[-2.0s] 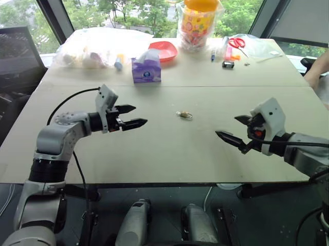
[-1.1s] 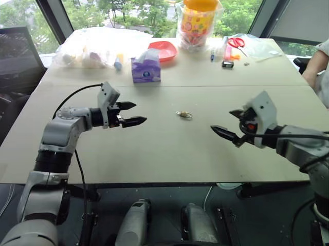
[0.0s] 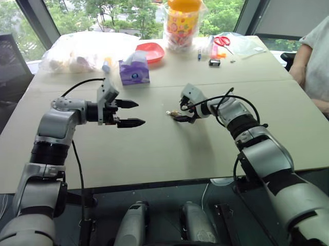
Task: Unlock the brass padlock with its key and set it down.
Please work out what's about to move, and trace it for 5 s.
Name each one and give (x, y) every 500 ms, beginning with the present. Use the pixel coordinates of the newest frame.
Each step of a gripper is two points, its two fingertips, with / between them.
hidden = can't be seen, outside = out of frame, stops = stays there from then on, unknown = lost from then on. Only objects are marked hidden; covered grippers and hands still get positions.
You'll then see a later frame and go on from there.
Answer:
brass padlock: (176, 114) (178, 106) (180, 97) (182, 87) (182, 85) (180, 87) (179, 84) stops
small silver key: (168, 113) (169, 105) (171, 96) (173, 87) (173, 86) (171, 87) (171, 85) stops
left gripper: (139, 105)/(145, 122) (146, 98)/(152, 111) (155, 87)/(161, 96) (167, 79)/(171, 84) (173, 83)/(175, 87) (173, 81)/(175, 82) (173, 83)/(175, 87) (172, 82)/(174, 85) stops
right gripper: (180, 106)/(173, 118) (179, 100)/(174, 111) (178, 92)/(176, 101) (179, 83)/(178, 91) (178, 81)/(178, 90) (176, 83)/(176, 91) (176, 80)/(175, 89) stops

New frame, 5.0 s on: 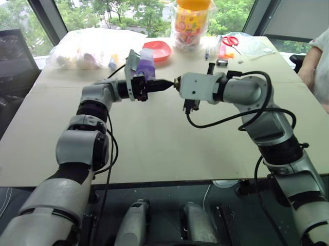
brass padlock: (180, 83) (180, 91) (181, 91) (181, 89) (181, 85) (180, 85) (180, 85) (178, 89) (179, 92) (177, 93) (176, 91)
small silver key: (171, 84) (172, 91) (172, 92) (172, 89) (172, 86) (171, 85) (171, 85) (168, 88) stops
left gripper: (173, 83)/(174, 84) (173, 90)/(175, 92) (168, 90)/(170, 97) (171, 83)/(175, 89) (178, 84)/(181, 89) (179, 84)/(181, 88) (180, 84)/(182, 86) (177, 87)/(178, 90) (178, 90)/(179, 93) (177, 89)/(179, 93) (176, 89)/(177, 91)
right gripper: (176, 79)/(176, 88) (177, 87)/(176, 95) (178, 87)/(177, 96) (178, 84)/(178, 93) (178, 81)/(178, 91) (179, 80)/(177, 93) (182, 73)/(176, 104) (181, 96)/(179, 99) (189, 90)/(188, 92) (188, 92)/(187, 94) (214, 109)/(213, 111)

